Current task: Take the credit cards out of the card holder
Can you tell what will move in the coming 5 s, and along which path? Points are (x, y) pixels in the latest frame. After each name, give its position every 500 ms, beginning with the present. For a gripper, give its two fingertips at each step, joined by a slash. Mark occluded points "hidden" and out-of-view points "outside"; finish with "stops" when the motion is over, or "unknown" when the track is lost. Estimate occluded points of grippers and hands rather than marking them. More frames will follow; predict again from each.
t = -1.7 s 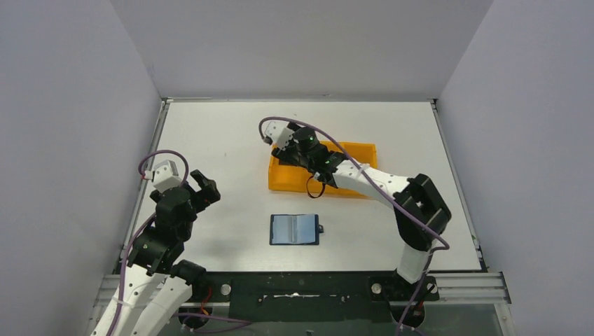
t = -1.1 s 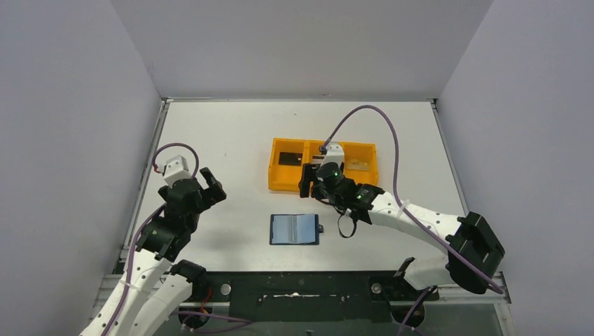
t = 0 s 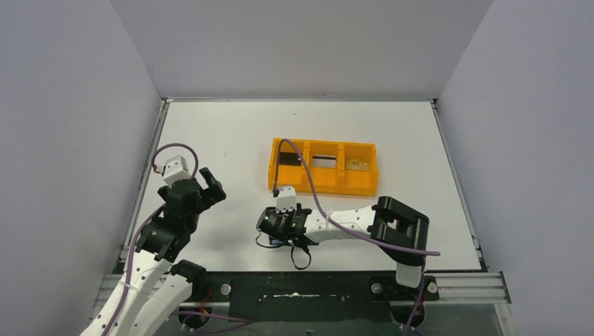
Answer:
robot's left gripper: (193, 194)/(219, 183) (193, 194)/(219, 183) (194, 194)/(220, 184) (195, 194)/(220, 184) (195, 194)/(221, 184) (195, 194)/(221, 184) (196, 194)/(221, 184) (228, 200)/(248, 195) (266, 218)/(281, 217) (271, 221)/(286, 220) (277, 222)/(290, 221)
robot's right gripper: (276, 228)/(289, 227) (280, 227)/(284, 226) (287, 222)/(292, 223) (300, 221)/(307, 223) (304, 221)/(314, 223) (278, 226)/(291, 225) (279, 229)/(288, 228) (285, 229)/(289, 229) (286, 229)/(291, 230) (289, 228)/(295, 230) (292, 229)/(296, 230)

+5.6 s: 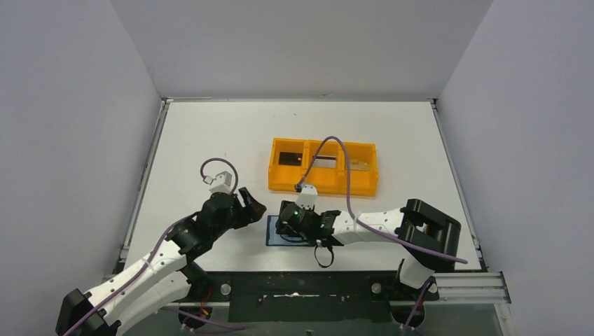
robot's left gripper: (250, 212)/(264, 207) (245, 215)/(260, 210) (266, 216)/(279, 214) (276, 222)/(289, 220) (282, 226)/(294, 225) (288, 229)/(297, 228) (297, 226)/(304, 226) (310, 234)/(318, 235) (304, 224)/(312, 224) (260, 211)/(270, 207) (239, 212)/(249, 207)
robot's right gripper: (278, 225)/(290, 226) (287, 228)/(291, 228) (292, 227)/(295, 228) (296, 228)/(297, 229) (297, 228)/(299, 230) (297, 228)/(299, 229) (302, 223)/(306, 226) (329, 215)/(333, 219) (323, 216)/(329, 220) (296, 219)/(304, 220) (280, 229)/(290, 228)

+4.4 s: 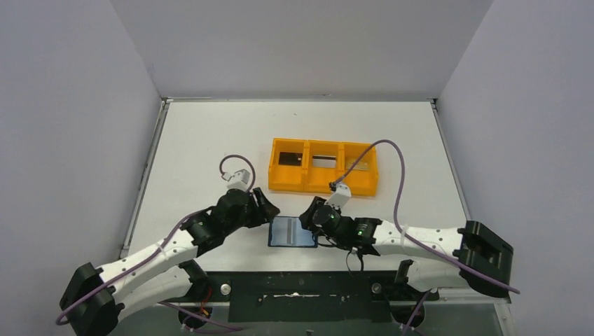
robot's left gripper: (268, 212)/(278, 210) (239, 212)/(250, 207) (240, 214)/(251, 209) (251, 217)/(261, 212) (267, 218)/(277, 215) (277, 222)/(287, 220) (287, 230)/(294, 228) (292, 231)/(294, 231) (295, 230)/(298, 230) (307, 232)/(312, 231) (307, 233)/(316, 234)
robot's right gripper: (301, 217)/(308, 219) (279, 228)/(289, 228) (284, 229)/(287, 229) (290, 228)/(290, 228) (295, 228)/(295, 228) (296, 227)/(296, 227) (298, 228)/(298, 228) (299, 228)/(300, 228) (306, 218)/(314, 222) (318, 216)/(327, 221) (323, 216)/(332, 221)

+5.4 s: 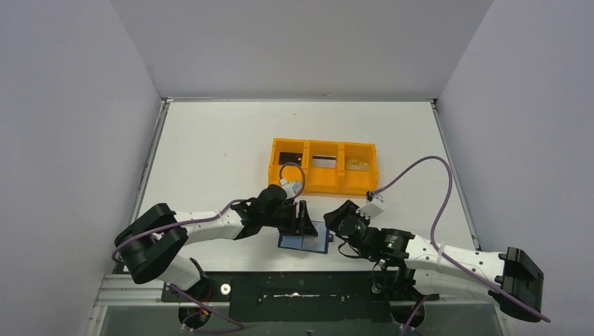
robot's left gripper: (308, 234)/(317, 234) (296, 223)/(307, 222) (288, 222)/(298, 220) (288, 222)/(298, 220) (296, 225)/(306, 224) (301, 229)/(310, 228) (303, 234)/(305, 234) stops
robot's right gripper: (326, 216)/(334, 221) (320, 223)/(326, 227) (314, 230)/(321, 232) (309, 227)/(317, 230) (318, 233)/(321, 235) (318, 232)/(320, 233) (318, 232)/(320, 233) (317, 232)/(320, 233) (317, 232)/(320, 233) (316, 231)/(321, 233) (311, 232)/(315, 234)

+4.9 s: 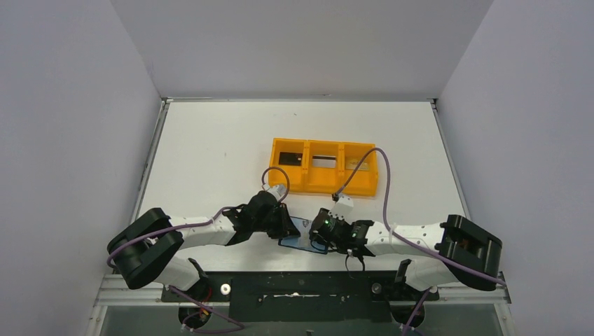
silver credit card: (306, 234) (306, 234) (301, 230) (293, 225) (286, 219) (287, 216) (289, 213) stops
robot's left gripper: (300, 234)/(300, 234) (302, 235)/(303, 235) (299, 230)/(299, 230) (291, 225)/(291, 225) (282, 220)/(282, 220) (278, 217)/(278, 217) stops
robot's right gripper: (311, 232)/(317, 234) (312, 232)/(315, 234) (315, 233)/(319, 235) (309, 226)/(314, 228) (302, 231)/(305, 232) (300, 220)/(307, 222) (301, 215)/(315, 218) (295, 207)/(300, 208) (292, 209)/(294, 210) stops

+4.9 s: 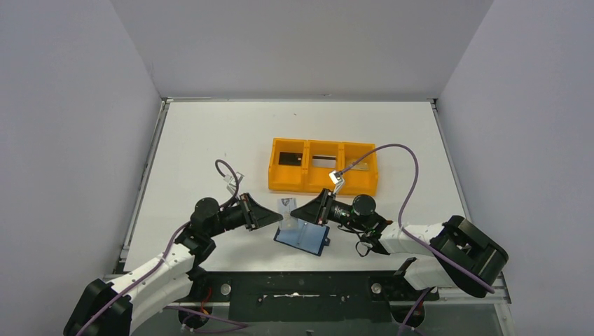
silver credit card: (288, 213) (297, 200) (314, 182) hidden hidden hidden hidden hidden hidden hidden hidden
robot's left gripper: (282, 216)/(282, 216) (275, 217)/(282, 216) (247, 199)/(265, 196) (225, 194)/(247, 192) (220, 195)/(244, 192) (213, 192)/(238, 189) stops
robot's right gripper: (291, 213)/(291, 213) (292, 213)/(292, 213) (316, 183)/(316, 183) (329, 168)/(329, 168) (328, 167)/(328, 167) (326, 166)/(326, 166) (324, 163)/(324, 163) (321, 160)/(321, 160) (325, 161)/(325, 158) (324, 166)/(325, 158) (313, 154)/(322, 146)

